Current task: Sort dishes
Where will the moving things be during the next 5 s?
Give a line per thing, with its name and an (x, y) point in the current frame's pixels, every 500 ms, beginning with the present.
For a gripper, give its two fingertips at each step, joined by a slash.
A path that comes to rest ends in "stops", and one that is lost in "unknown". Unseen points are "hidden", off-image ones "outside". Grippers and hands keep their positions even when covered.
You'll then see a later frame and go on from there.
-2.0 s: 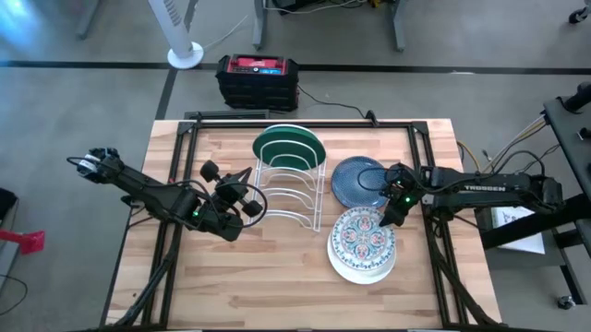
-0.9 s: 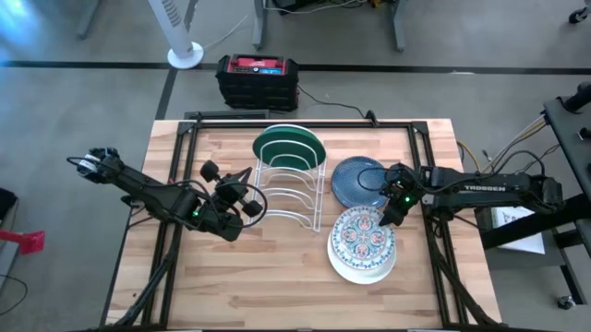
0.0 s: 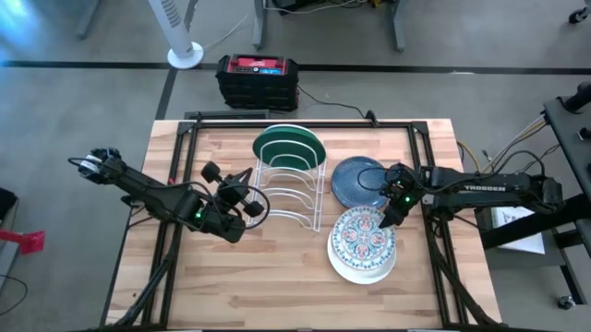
robot's right gripper: (380, 228)/(382, 225) (380, 229)/(383, 226) (381, 230)/(383, 228) (384, 232)/(387, 230) (385, 232)/(389, 230) (389, 234)/(393, 232) (392, 236)/(397, 234) (396, 238)/(401, 236) (390, 232)/(394, 230) (376, 200)/(378, 195) (366, 156)/(370, 146)

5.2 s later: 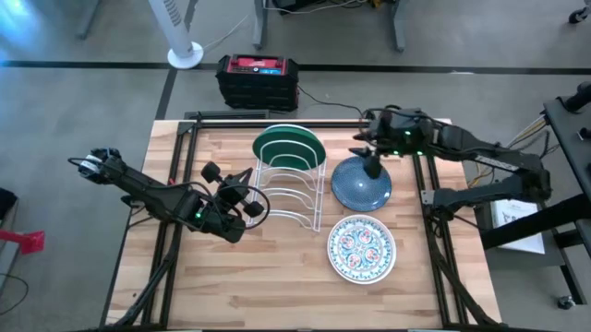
green plate: (289, 148) (289, 148) (289, 148) (289, 148) (289, 151) (291, 152) (296, 151) (303, 149) (310, 147) stops
white wire dish rack: (288, 180) (288, 180) (288, 180) (288, 180) (292, 180) (295, 181) (298, 179) (302, 177) (305, 175) stops
robot's left gripper: (252, 169)/(252, 169) (252, 169)/(252, 169) (252, 169)/(252, 169) (252, 169)/(252, 169) (252, 169)/(252, 169) (252, 169)/(252, 169) (252, 169)/(252, 169) (252, 169)/(252, 169) (262, 186)/(262, 186) (271, 196)/(274, 204) (276, 198)/(279, 208)
robot's right gripper: (351, 150)/(354, 139) (325, 141)/(328, 130) (313, 142)/(315, 131) (311, 143)/(312, 133) (311, 138)/(312, 136) (311, 136)/(311, 134) (310, 129)/(310, 127) (316, 122)/(317, 121) (315, 122)/(315, 122) (318, 125)/(318, 125) (320, 129)/(320, 129)

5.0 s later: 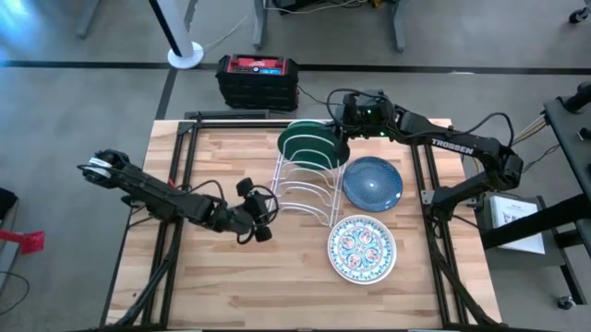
green plate: (312, 146) (312, 146) (311, 146) (309, 146) (306, 147) (305, 148) (304, 148) (303, 147) (303, 146) (307, 141) (310, 132)
robot's left gripper: (276, 198)/(279, 208) (279, 204)/(280, 207) (279, 205)/(279, 205) (280, 210)/(280, 210) (286, 213)/(286, 213) stops
robot's right gripper: (320, 129)/(320, 129) (322, 131)/(322, 131) (324, 136)/(324, 136) (322, 130)/(323, 130) (329, 128)/(330, 124) (326, 133)/(328, 124) (327, 135)/(329, 126) (323, 137)/(324, 129) (322, 132)/(323, 130) (327, 124)/(328, 123) (337, 113)/(337, 113)

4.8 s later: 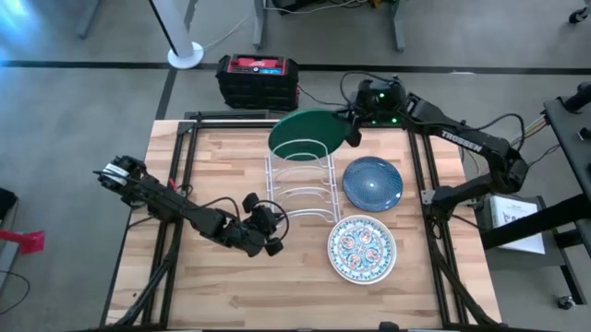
green plate: (308, 135) (313, 129) (316, 127) (319, 125) (325, 122) (331, 121) (341, 131) (355, 148) (371, 165) (382, 170) (376, 167)
robot's left gripper: (284, 214)/(285, 215) (283, 212)/(285, 216) (282, 211)/(286, 216) (282, 210)/(286, 217) (280, 204)/(287, 218) (281, 202)/(288, 217) (282, 204)/(289, 220) (285, 201)/(291, 217) (288, 201)/(293, 219) (286, 197)/(291, 215) (281, 187)/(287, 203)
robot's right gripper: (333, 117)/(333, 116) (341, 111)/(341, 111) (344, 110)/(344, 110) (351, 107)/(351, 106) (359, 104)/(359, 104) (366, 102)/(367, 102) (372, 104)/(372, 103) (384, 118)/(384, 118) (395, 132)/(395, 132) (407, 159)/(407, 159) (401, 132)/(401, 132)

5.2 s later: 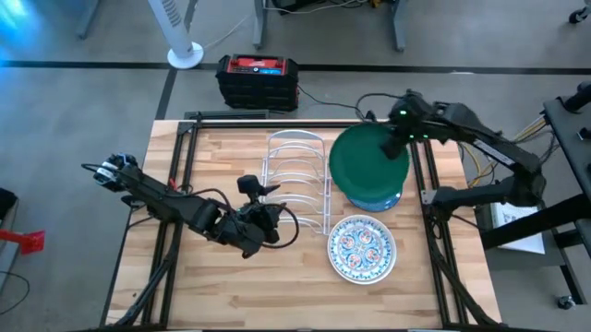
green plate: (369, 163) (369, 165) (368, 170) (366, 177) (369, 180) stops
robot's left gripper: (280, 186)/(285, 202) (276, 185)/(282, 201) (276, 185)/(282, 201) (275, 185)/(282, 201) (275, 185)/(282, 201) (275, 185)/(282, 201) (275, 185)/(282, 201) (275, 186)/(281, 201) (302, 188)/(306, 205) (286, 184)/(289, 203) (250, 174)/(257, 191)
robot's right gripper: (394, 135)/(394, 134) (388, 138)/(388, 138) (386, 141)/(386, 141) (387, 152)/(387, 152) (386, 155)/(388, 152) (379, 162)/(383, 158) (369, 178)/(370, 176) (372, 178)/(372, 177) (370, 165)/(371, 165) (372, 185)/(371, 184) (384, 192)/(384, 191)

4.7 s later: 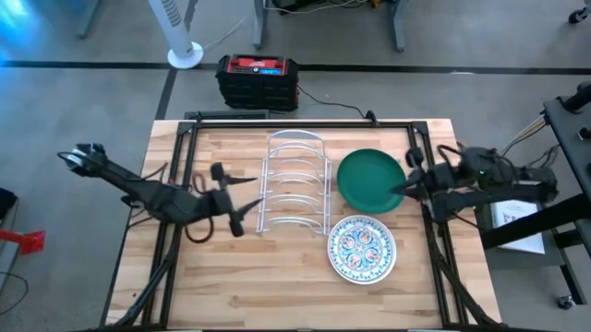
robot's left gripper: (259, 178)/(265, 197) (250, 166)/(257, 182) (245, 165)/(251, 180) (239, 163)/(244, 177) (230, 152)/(238, 164) (192, 134)/(205, 138) (179, 124)/(189, 126) (172, 126)/(173, 126) stops
robot's right gripper: (390, 192)/(390, 192) (371, 193)/(371, 193) (373, 185)/(373, 185) (384, 197)/(383, 197) (378, 206)/(377, 206) stops

